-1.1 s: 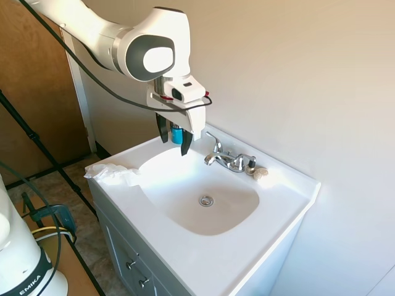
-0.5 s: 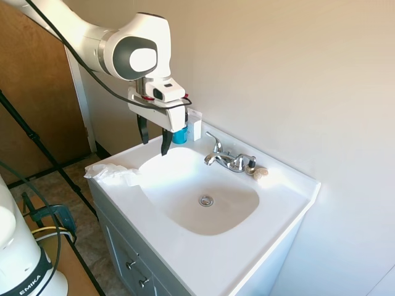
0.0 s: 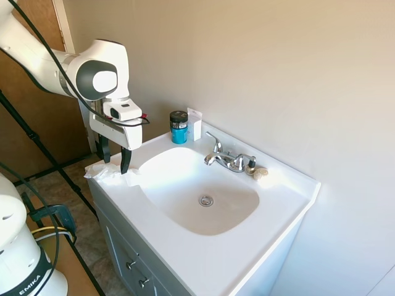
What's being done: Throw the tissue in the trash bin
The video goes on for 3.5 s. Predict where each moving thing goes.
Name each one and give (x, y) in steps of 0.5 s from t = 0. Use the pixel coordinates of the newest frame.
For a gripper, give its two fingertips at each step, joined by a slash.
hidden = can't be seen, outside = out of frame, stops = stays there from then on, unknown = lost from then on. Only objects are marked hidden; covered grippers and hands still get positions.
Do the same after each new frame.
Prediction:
crumpled white tissue: (112, 175) (112, 175) (112, 176) (114, 176) (115, 157) (115, 132) (117, 134) (119, 140)
robot gripper with black fingers: (107, 163)/(123, 174) (103, 169)/(118, 181) (101, 173)/(115, 186) (105, 172)/(113, 182) (106, 154)/(111, 160) (107, 131)/(110, 135) (109, 134)/(112, 138) (113, 139)/(116, 142)

